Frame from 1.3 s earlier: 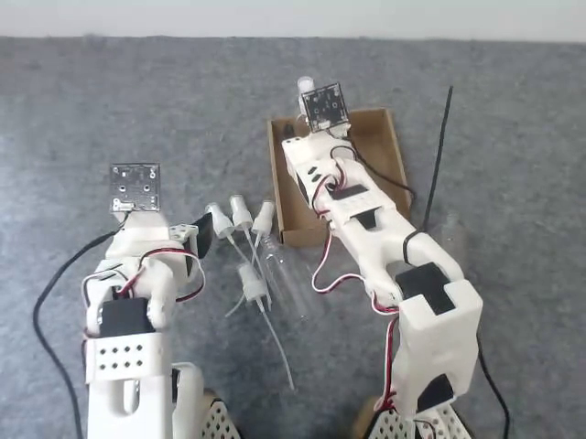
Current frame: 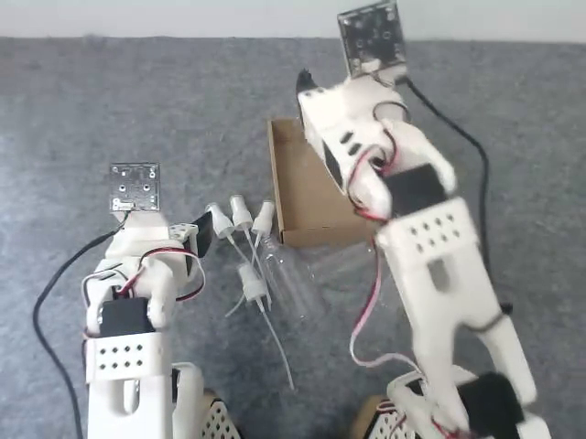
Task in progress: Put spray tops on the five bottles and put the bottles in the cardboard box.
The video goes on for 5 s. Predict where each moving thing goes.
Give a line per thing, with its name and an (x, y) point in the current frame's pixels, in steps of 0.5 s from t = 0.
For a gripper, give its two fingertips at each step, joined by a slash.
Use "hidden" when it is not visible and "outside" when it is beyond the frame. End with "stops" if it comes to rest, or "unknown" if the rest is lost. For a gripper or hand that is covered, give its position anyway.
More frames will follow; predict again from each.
white spray top with tube: (260, 304) (260, 304) (260, 304) (260, 304) (260, 304) (260, 304) (260, 304) (265, 309) (257, 307) (244, 303) (232, 299)
left gripper: (149, 214)/(211, 213) (149, 214)/(211, 212) (149, 213)/(211, 212) (149, 213)/(211, 211) (149, 212)/(210, 211) (165, 224)/(217, 221) (207, 258)/(248, 265) (222, 271)/(249, 283) (218, 276)/(239, 287) (212, 280)/(229, 290) (205, 284)/(218, 294)
right gripper: (304, 70)/(355, 69) (349, 132)/(395, 132) (394, 194)/(435, 194) (439, 255)/(474, 256) (462, 268)/(486, 271) (501, 290)/(523, 295) (506, 295)/(529, 301) stops

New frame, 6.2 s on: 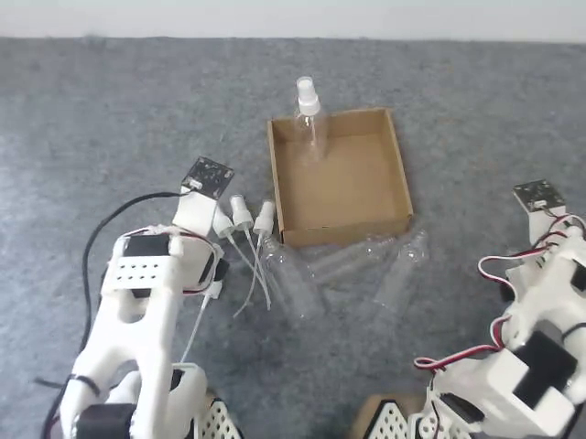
clear plastic bottle: hidden hidden hidden hidden hidden hidden hidden (299, 239) (269, 257) stops
white spray top with tube: (207, 303) (201, 289) (194, 275) (188, 261) (190, 268) (190, 268) (187, 193) (176, 138) (178, 140) (182, 149) (195, 155)
left gripper: (205, 271)/(223, 274) (198, 258)/(217, 261) (192, 245)/(211, 248) (185, 231)/(205, 235) (186, 234)/(207, 238) (187, 232)/(208, 236) (170, 153)/(194, 152) (146, 104)/(170, 98) (140, 109)/(162, 100) (145, 120)/(167, 110) (162, 126)/(183, 117)
right gripper: (505, 295)/(528, 301) (506, 295)/(529, 301) (507, 295)/(530, 300) (508, 294)/(531, 300) (499, 288)/(522, 294) (502, 279)/(525, 285) (388, 233)/(418, 223) (275, 240)/(304, 215) (243, 262)/(271, 233) stops

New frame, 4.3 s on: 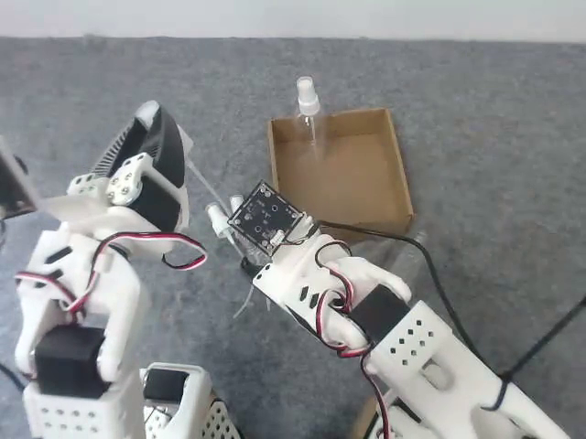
clear plastic bottle: (269, 257) (270, 257) (271, 256) (272, 249) (276, 247) (276, 245) (275, 243) (276, 244) (276, 244) (276, 243) (287, 224)
white spray top with tube: (178, 146) (190, 153) (202, 159) (225, 180) (242, 191) (246, 198) (246, 203) (248, 205) (250, 206) (247, 205) (262, 183)
left gripper: (138, 117)/(160, 107) (155, 123)/(176, 114) (172, 130)/(193, 121) (201, 151)/(221, 145) (222, 164)/(242, 163) (205, 150)/(232, 150) (184, 134)/(219, 133) (203, 146)/(236, 148) (223, 160)/(250, 165) (191, 153)/(220, 155) (187, 162)/(221, 165)
right gripper: (243, 262)/(271, 233) (243, 261)/(272, 232) (244, 260)/(273, 232) (244, 251)/(271, 221) (244, 246)/(269, 212) (240, 239)/(269, 209) (237, 233)/(270, 208) (239, 234)/(271, 209) (240, 236)/(271, 209) (239, 234)/(271, 209) (251, 212)/(287, 191)

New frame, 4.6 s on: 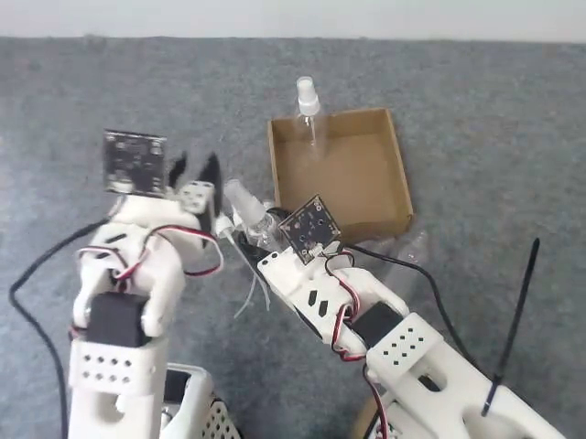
clear plastic bottle: (276, 243) (290, 219) (304, 194) (312, 185) (317, 185) (334, 173) (359, 153) (378, 137) (373, 135) stops
white spray top with tube: (246, 205) (266, 177) (285, 150) (300, 142) (311, 148) hidden hidden hidden hidden hidden hidden
left gripper: (185, 152)/(214, 153) (188, 165)/(223, 168) (190, 178)/(232, 182) (207, 186)/(253, 197) (233, 192)/(281, 212) (237, 193)/(288, 214) (226, 191)/(279, 207) (217, 190)/(272, 202) stops
right gripper: (239, 233)/(271, 209) (254, 207)/(291, 187) (269, 181)/(311, 164) (276, 168)/(321, 154) (276, 164)/(325, 151) (299, 153)/(344, 144) (336, 139)/(373, 134) (364, 128)/(394, 126) (359, 129)/(389, 127) stops

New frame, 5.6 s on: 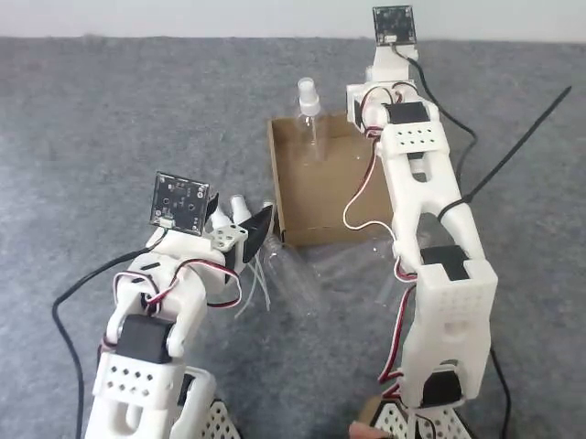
clear plastic bottle: (401, 273) (401, 273) (401, 273) (401, 273) (401, 273) (401, 273) (420, 274) (469, 276) (513, 276) (513, 276) (523, 279)
white spray top with tube: (231, 237) (231, 237) (231, 237) (231, 237) (231, 237) (231, 237) (231, 237) (231, 237) (231, 239) (225, 245) (207, 252)
left gripper: (218, 193)/(273, 205) (218, 193)/(273, 205) (218, 193)/(273, 205) (210, 192)/(265, 202) (169, 193)/(224, 193) (133, 204)/(196, 199) (133, 207)/(192, 201) (141, 212)/(196, 207) (185, 212)/(227, 212) (190, 215)/(224, 214) (200, 220)/(227, 220)
right gripper: (353, 120)/(390, 117) (354, 115)/(392, 112) (356, 108)/(395, 105) (363, 105)/(405, 102) (365, 175)/(410, 170) (387, 237)/(426, 236) (407, 267)/(439, 268) (456, 280)/(482, 284) (498, 292)/(524, 295) (498, 292)/(524, 295) (506, 294)/(532, 299)

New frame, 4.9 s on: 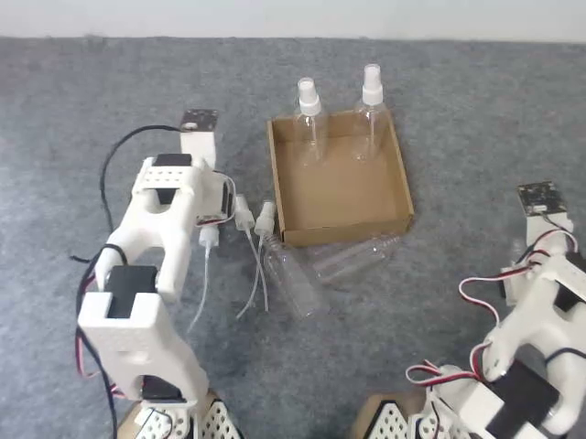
clear plastic bottle: (522, 279) (528, 282) hidden hidden hidden hidden hidden hidden (291, 249) (282, 251) (280, 252)
white spray top with tube: (207, 252) (209, 252) (192, 229) (194, 238) (197, 248) (199, 258) (198, 252) (172, 174) (161, 137) (191, 133) (218, 148)
left gripper: (198, 219)/(226, 219) (210, 224)/(228, 227) (189, 198)/(209, 199) (190, 207)/(210, 209) (190, 216)/(212, 219) (191, 226)/(213, 229) (190, 218)/(211, 220) (151, 134)/(179, 129) (123, 99)/(153, 86) (157, 99)/(183, 84) (189, 117)/(214, 105)
right gripper: (505, 294)/(531, 298) (510, 296)/(536, 301) (514, 297)/(539, 302) (514, 290)/(540, 294) (515, 282)/(540, 287) (516, 274)/(540, 280) (517, 238)/(544, 242) (338, 209)/(370, 192) (267, 250)/(297, 223) (258, 254)/(289, 221) (256, 256)/(285, 218)

